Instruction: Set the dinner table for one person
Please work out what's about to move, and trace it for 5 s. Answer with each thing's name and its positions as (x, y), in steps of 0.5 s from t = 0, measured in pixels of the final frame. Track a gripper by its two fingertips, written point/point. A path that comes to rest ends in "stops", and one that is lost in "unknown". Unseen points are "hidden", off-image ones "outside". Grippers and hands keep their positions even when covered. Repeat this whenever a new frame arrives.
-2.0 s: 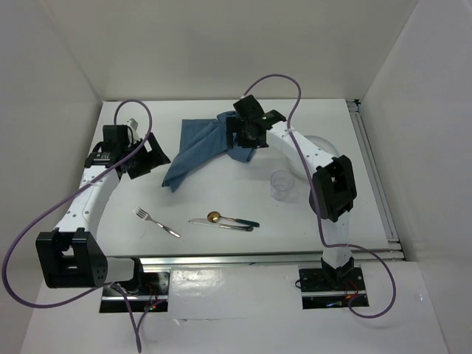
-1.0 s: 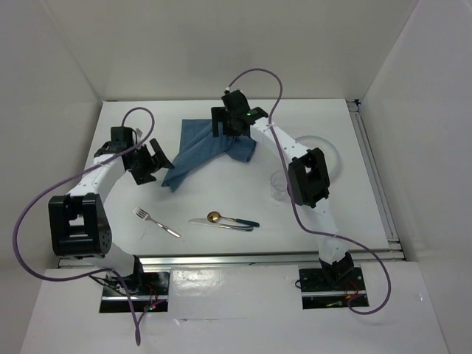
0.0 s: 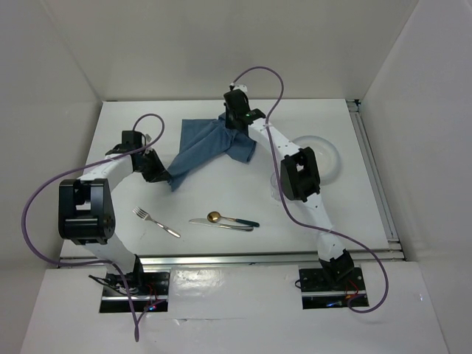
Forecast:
blue cloth placemat: (209, 144) (213, 137) (216, 145) (214, 164) (214, 164) (214, 163) (209, 160) (196, 164) (192, 165) (187, 165) (188, 157)
clear drinking glass: (282, 185) (282, 185) (282, 185) (282, 185) (282, 185) (282, 185) (282, 185) (283, 185) (290, 187) (297, 189) (297, 189)
robot's left gripper: (170, 178)/(170, 177) (167, 160)/(167, 160) (155, 128)/(155, 128) (148, 174)/(164, 163) (148, 192)/(167, 180) (161, 196)/(172, 189) (150, 169)/(150, 169) (131, 178)/(131, 178) (129, 178)/(129, 178) (130, 177)/(130, 177) (129, 170)/(129, 170)
robot's right gripper: (231, 123)/(231, 123) (232, 120)/(232, 120) (263, 99)/(263, 99) (267, 163)/(284, 168) (267, 148)/(288, 153) (273, 153)/(293, 160) (261, 155)/(281, 161) (231, 167)/(251, 170) (249, 175)/(260, 176) (240, 182)/(261, 185) (227, 184)/(227, 184)

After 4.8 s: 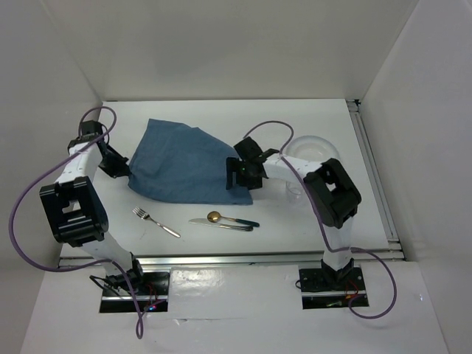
blue cloth placemat: (187, 165) (192, 139) (208, 137) (214, 144) (211, 106) (209, 154) (209, 158) (209, 159) (209, 159) (209, 159) (214, 164)
robot's left gripper: (129, 173)/(129, 173) (127, 141)/(127, 141) (123, 125)/(123, 125) (129, 116)/(129, 116) (132, 88)/(132, 88) (136, 174)/(146, 163) (141, 160)/(141, 160) (149, 179)/(149, 179) (154, 169)/(158, 166) (157, 164)/(162, 161) (162, 171)/(167, 168)
robot's right gripper: (227, 188)/(246, 189) (235, 141)/(235, 141) (257, 122)/(257, 122) (266, 115)/(266, 115) (268, 84)/(268, 84) (263, 159)/(279, 164) (260, 145)/(260, 145) (250, 156)/(251, 156) (244, 152)/(255, 153) (241, 160)/(248, 162) (252, 174)/(260, 176)

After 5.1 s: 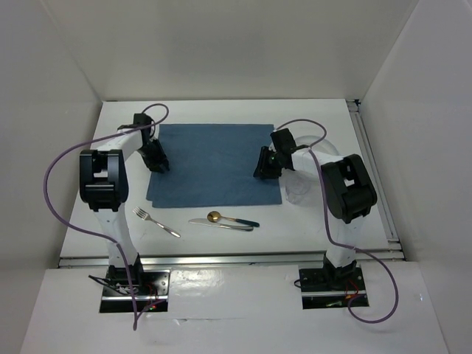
robot's left gripper: (164, 172)/(169, 169) (168, 174)/(173, 171) (170, 174)/(175, 172) (168, 173)/(174, 171) (168, 177)/(173, 174) (169, 178)/(174, 176) (168, 179)/(173, 176) (165, 147)/(171, 144) (163, 142)/(169, 140) (164, 147)/(170, 144) (163, 146)/(170, 143)
robot's right gripper: (255, 175)/(262, 177) (260, 175)/(268, 177) (264, 178)/(272, 180) (258, 172)/(266, 174) (255, 174)/(264, 175) (258, 176)/(266, 178) (261, 177)/(270, 179) (276, 133)/(296, 140) (328, 166)/(343, 183) (320, 165)/(331, 183) (320, 167)/(325, 176)

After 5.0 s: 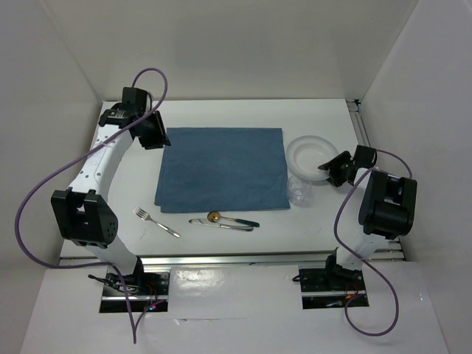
white plate: (313, 159) (316, 156) (281, 133) (235, 147) (226, 156) (223, 160) (223, 164) stops
clear drinking glass: (299, 190) (299, 190) (299, 190) (299, 190) (299, 190) (299, 190) (299, 190) (299, 190) (299, 190) (299, 188) (295, 174)
robot's right gripper: (320, 167)/(325, 176) (327, 165)/(329, 168) (322, 130)/(325, 133) (250, 146)/(252, 148) (242, 156)/(244, 158) (239, 161)/(241, 163) (233, 157)/(246, 167) (250, 135)/(270, 143) (317, 153)/(339, 166) (302, 180)/(318, 189) (314, 178)/(315, 178)

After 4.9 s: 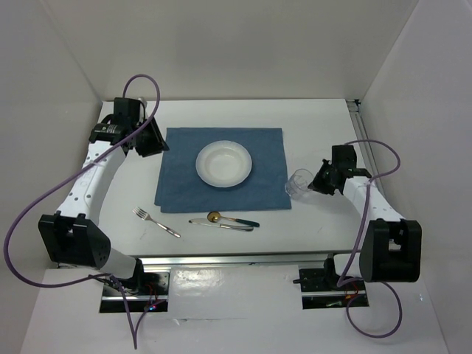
clear drinking glass: (299, 184) (278, 130) (269, 129) (267, 133) stops
silver fork: (156, 222) (156, 222) (156, 222) (156, 222) (156, 222) (156, 222) (157, 221) (148, 188) (172, 165) (183, 166) (182, 173)
robot's left gripper: (161, 151)/(168, 148) (161, 151)/(168, 148) (161, 157)/(168, 154) (157, 158)/(162, 156) (152, 183)/(165, 175) (153, 220)/(164, 209) (157, 227)/(163, 220) (146, 204)/(146, 204) (177, 158)/(177, 158) (186, 171)/(186, 171) (185, 174)/(185, 174)
robot's right gripper: (311, 187)/(311, 187) (292, 126)/(293, 126) (278, 131)/(279, 132) (277, 134)/(280, 135) (268, 121)/(289, 127) (274, 122)/(297, 128) (273, 129)/(295, 134) (273, 130)/(295, 135) (269, 162)/(291, 164) (266, 188)/(289, 191) (260, 191)/(282, 192)

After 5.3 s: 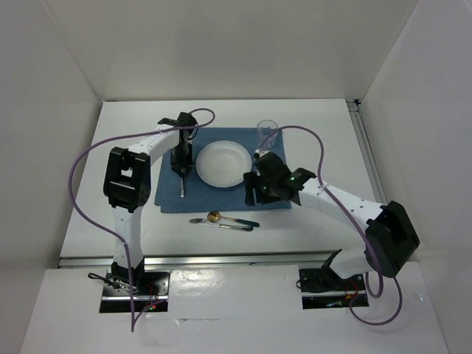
gold spoon with green handle: (232, 220) (232, 220) (232, 220) (233, 219) (239, 209) (258, 187) (268, 178) stops
robot's left gripper: (181, 176)/(186, 176) (172, 166)/(188, 165) (166, 155)/(183, 154) (166, 155)/(183, 154) (166, 155)/(183, 154) (165, 156)/(182, 154) (164, 160)/(181, 158) (163, 159)/(180, 157) (158, 154)/(175, 151) stops
robot's right gripper: (246, 201)/(265, 198) (235, 216)/(243, 210) (232, 222)/(239, 215) (236, 220)/(238, 218) (234, 216)/(237, 213) (262, 185)/(266, 185) (266, 175)/(269, 176) (260, 168)/(274, 171) (216, 227)/(228, 216) (224, 235)/(229, 230) (224, 237)/(224, 237)

